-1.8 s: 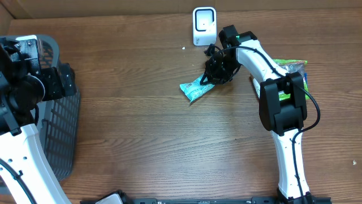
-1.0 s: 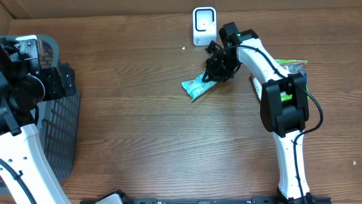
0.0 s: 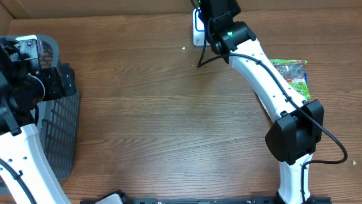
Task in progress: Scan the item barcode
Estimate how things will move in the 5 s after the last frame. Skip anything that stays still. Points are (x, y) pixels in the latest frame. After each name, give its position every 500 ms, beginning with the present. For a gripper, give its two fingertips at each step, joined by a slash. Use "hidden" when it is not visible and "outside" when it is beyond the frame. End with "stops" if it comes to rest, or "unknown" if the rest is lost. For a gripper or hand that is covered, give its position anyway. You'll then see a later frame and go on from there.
teal snack packet: hidden (213, 5) (210, 6) (210, 7) (211, 8) (212, 9) (212, 10) (213, 10) (217, 17) (276, 55) (295, 82)
right gripper: outside (210, 3)/(215, 5) (208, 4)/(213, 6) (209, 5)/(214, 6) (209, 5)/(214, 7) (209, 6)/(214, 7) (210, 6)/(215, 8) (210, 7)/(215, 8) (219, 14)/(222, 18) (284, 52)/(285, 57) (305, 74)/(309, 83)

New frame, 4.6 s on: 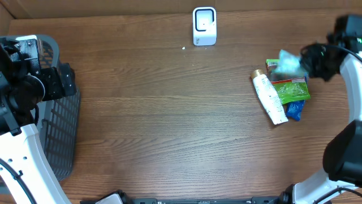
teal snack packet: (291, 64) (295, 82) stops
right gripper: (300, 61)/(300, 66) (306, 71)/(312, 80) (305, 63)/(318, 76) (297, 79)/(309, 99) (298, 87)/(308, 111) (303, 83)/(307, 111) (288, 78)/(323, 80) (274, 100)/(314, 92) (268, 110)/(306, 101) (263, 113)/(299, 105) (260, 116)/(294, 109)

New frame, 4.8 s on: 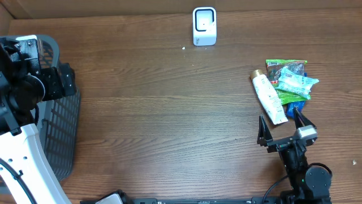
left gripper: (5, 41)/(72, 70) (5, 41)/(72, 70) (5, 41)/(72, 70) (5, 41)/(72, 70) (21, 54)/(85, 77) (71, 85)/(119, 97) (102, 106)/(140, 115) (109, 113)/(144, 122) stops

